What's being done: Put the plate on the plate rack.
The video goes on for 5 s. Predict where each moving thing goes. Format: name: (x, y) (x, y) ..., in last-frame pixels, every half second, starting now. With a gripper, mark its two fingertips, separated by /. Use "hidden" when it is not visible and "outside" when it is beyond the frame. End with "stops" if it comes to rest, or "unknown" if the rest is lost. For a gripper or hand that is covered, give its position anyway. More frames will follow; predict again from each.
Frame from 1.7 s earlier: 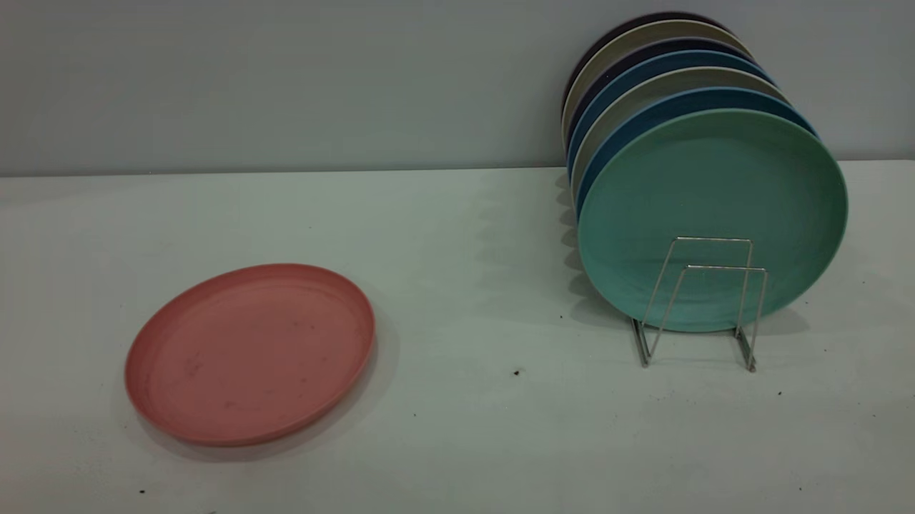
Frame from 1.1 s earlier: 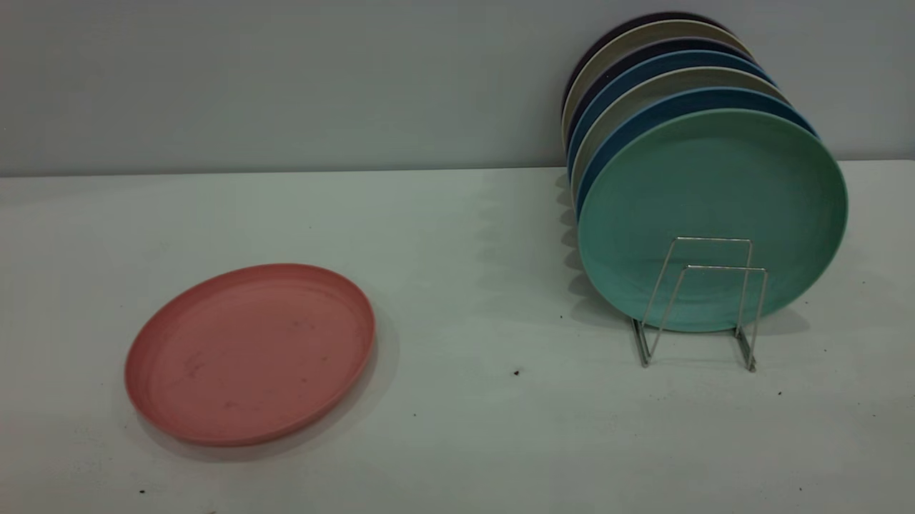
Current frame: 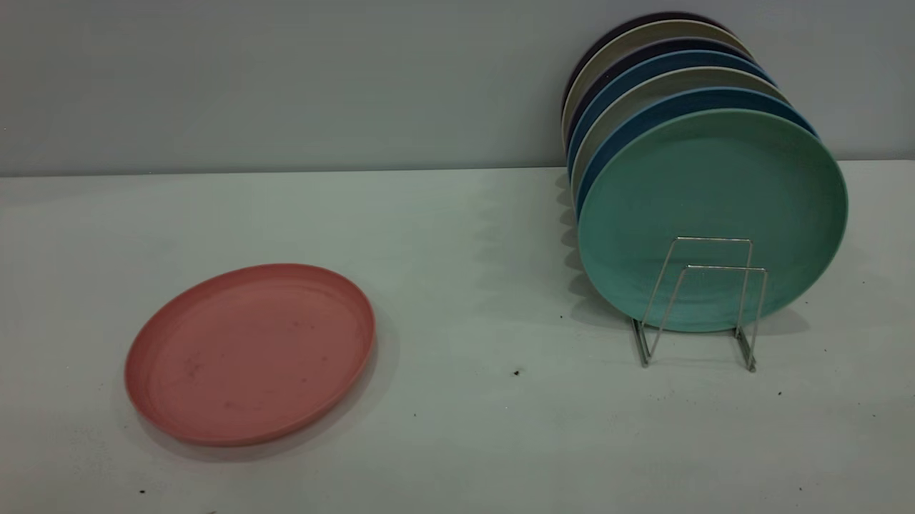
pink plate: (250, 354) (250, 354) (250, 354) (250, 354) (250, 354) (250, 354) (250, 354) (250, 354) (248, 347) (246, 339) (246, 318)
robot's left gripper: outside outside outside outside outside (46, 396)/(100, 377) (126, 364)/(169, 344) (101, 375)/(142, 353) (116, 402)/(153, 382) (151, 380)/(153, 379) (130, 307)/(132, 306)

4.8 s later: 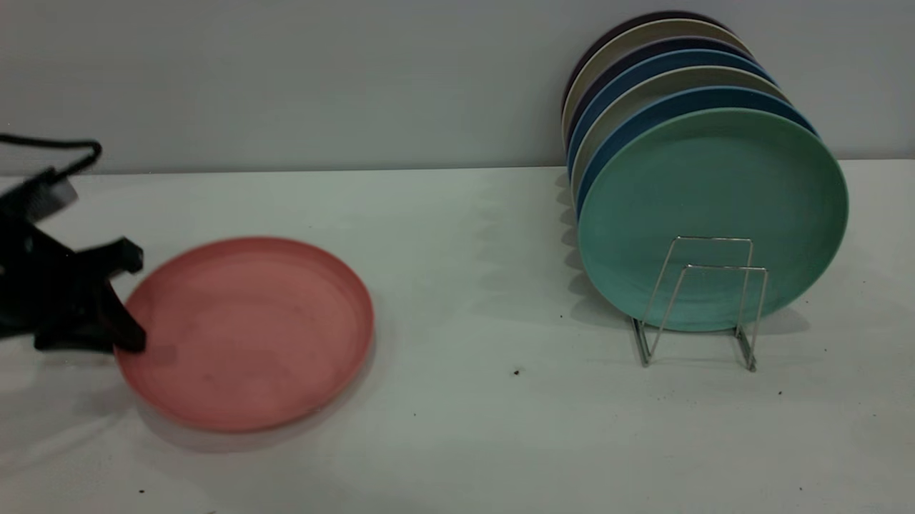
pink plate: (244, 334) (249, 294) (253, 254) (330, 265) (465, 251) (560, 261) (654, 271) (744, 279) (789, 225) (811, 139) (791, 124)
robot's left gripper: (135, 340)/(136, 340) (134, 284)/(135, 283) (141, 255)/(142, 254) (213, 252)/(214, 251) (342, 239)/(344, 239) (430, 261)/(432, 260) (496, 237)/(498, 237) (341, 195)/(358, 183) (274, 194)/(294, 181) (269, 199)/(290, 187) (268, 200)/(289, 187)
robot's right gripper: outside outside (896, 209)/outside (776, 182)/(805, 201) (724, 209)/(751, 227) (708, 233)/(734, 250) (707, 231)/(717, 237) (797, 227)/(807, 226) (829, 192)/(828, 177) (845, 65)/(843, 49) (805, 37)/(804, 21)

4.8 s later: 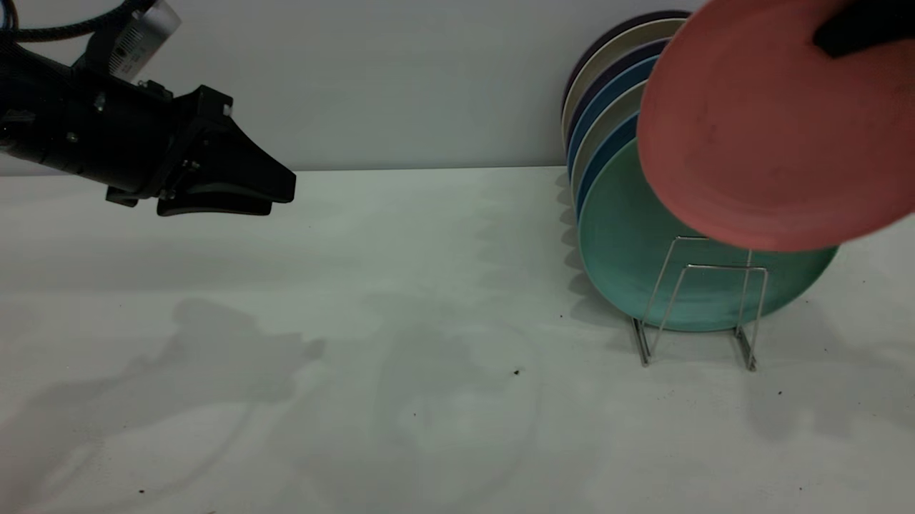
pink plate: (803, 104) (773, 153) (742, 201) (719, 243) (728, 259) (737, 275) stops
robot's left gripper: (269, 199)/(290, 187) (267, 200)/(288, 188) (263, 201)/(284, 189) (262, 201)/(284, 189) (207, 168)/(229, 155) outside/(33, 218) outside outside outside outside outside
robot's right gripper: (828, 43)/(826, 26) (774, 83)/(772, 68) (744, 115)/(742, 100) (733, 136)/(726, 100) (724, 108)/(744, 108) (853, 162)/(895, 171) outside outside outside outside outside

